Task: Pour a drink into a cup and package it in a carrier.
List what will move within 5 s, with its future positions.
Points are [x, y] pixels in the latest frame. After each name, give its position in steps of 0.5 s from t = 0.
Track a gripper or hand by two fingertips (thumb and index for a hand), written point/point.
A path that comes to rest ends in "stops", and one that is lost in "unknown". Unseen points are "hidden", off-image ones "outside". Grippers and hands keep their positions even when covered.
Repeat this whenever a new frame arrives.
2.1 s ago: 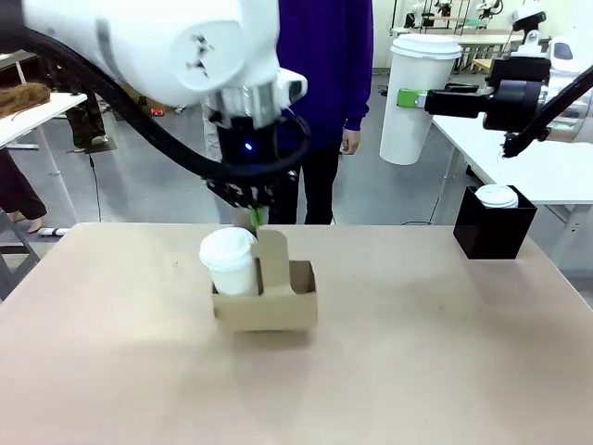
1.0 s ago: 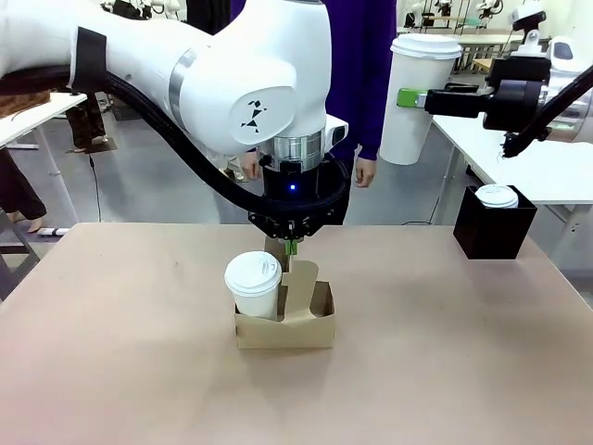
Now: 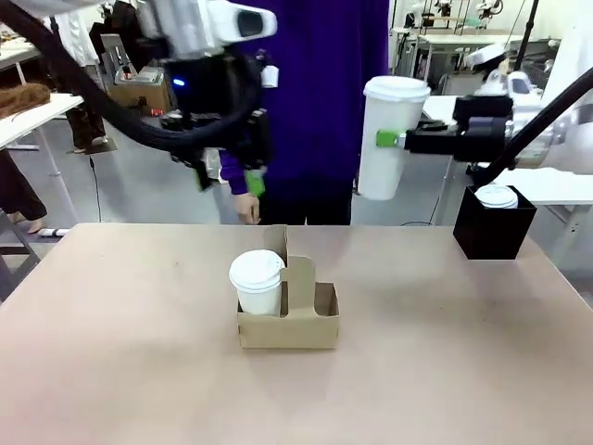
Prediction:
white lidded paper cup: [389, 137] [369, 167] [369, 171] [352, 189] [337, 216] [331, 241] [325, 255] [321, 267] [318, 278] [317, 284] [317, 286]
hand on the left: [257, 221]/[252, 224] [233, 224]/[228, 229] [237, 222]/[231, 226] [252, 221]/[246, 225] [262, 219]/[255, 223] [262, 219]/[256, 223] [263, 220]/[257, 224] stops
robot's left gripper: [252, 192]/[208, 187] [156, 180]/[140, 159] [158, 187]/[142, 165] [118, 223]/[115, 205] [69, 274]/[81, 245] [58, 292]/[76, 259] stops
robot's right gripper: [374, 134]/[376, 140] [353, 160]/[361, 173] [353, 162]/[361, 176] [337, 178]/[348, 192] [317, 219]/[335, 236] [312, 237]/[331, 256] [304, 248]/[322, 266] [303, 258]/[320, 275] [302, 271]/[318, 288] [301, 276]/[319, 296] [312, 267]/[332, 290]

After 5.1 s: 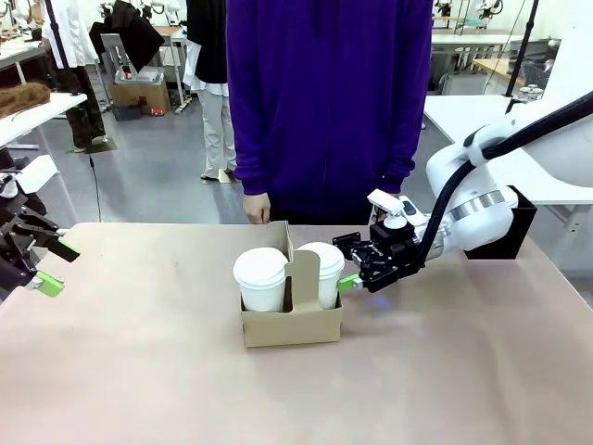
brown cardboard cup carrier: [291, 299] [291, 299] [291, 299] [291, 299] [291, 299] [291, 299] [291, 299] [292, 298] [293, 294] [325, 217] [417, 159]
white lidded paper cup: [262, 289] [262, 289] [262, 289] [262, 289] [262, 289] [262, 289] [262, 289] [263, 287] [265, 284] [311, 207] [417, 149]
white lidded paper cup: [317, 286] [317, 286] [317, 286] [317, 286] [317, 286] [317, 286] [317, 286] [318, 284] [320, 281] [349, 207] hidden
hand on the left: [267, 221]/[261, 225] [268, 222]/[262, 225] [267, 221]/[261, 224] [266, 220]/[261, 222] [266, 221]/[260, 223] [267, 220]/[262, 223] [275, 211]/[269, 218] [284, 218]/[277, 226] [295, 236]/[286, 243] [340, 164]/[329, 169] [432, 108]/[423, 115]
hand on the right: [375, 216]/[379, 222] [376, 214]/[380, 219] [376, 217]/[381, 217] [376, 219]/[382, 215] [376, 218]/[377, 217] [376, 216]/[373, 221] [379, 218]/[375, 222] [373, 206]/[369, 210] [360, 183]/[359, 188] outside outside
robot's right gripper: [317, 263]/[337, 286] [347, 241]/[363, 265] [431, 212]/[433, 235] [492, 211]/[485, 229] stops

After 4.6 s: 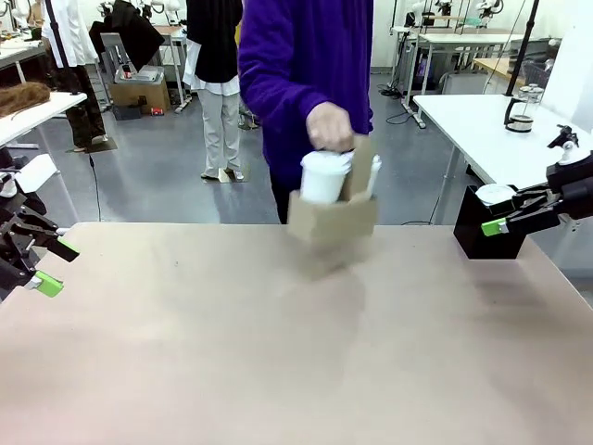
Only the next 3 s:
brown cardboard cup carrier: [333, 197] [438, 149] [498, 127] [527, 118] [536, 118] stops
white lidded paper cup: [322, 187] [440, 139] [489, 123] [516, 115] [529, 114] [535, 113] [535, 113]
white lidded paper cup: [356, 188] hidden [540, 112] hidden hidden hidden hidden
hand on the left: [351, 145]/[340, 150] [452, 99]/[444, 107] [520, 80]/[519, 87] [535, 90]/[534, 98] [515, 121]/[511, 131] [469, 151]/[464, 160] [406, 181]/[401, 187]

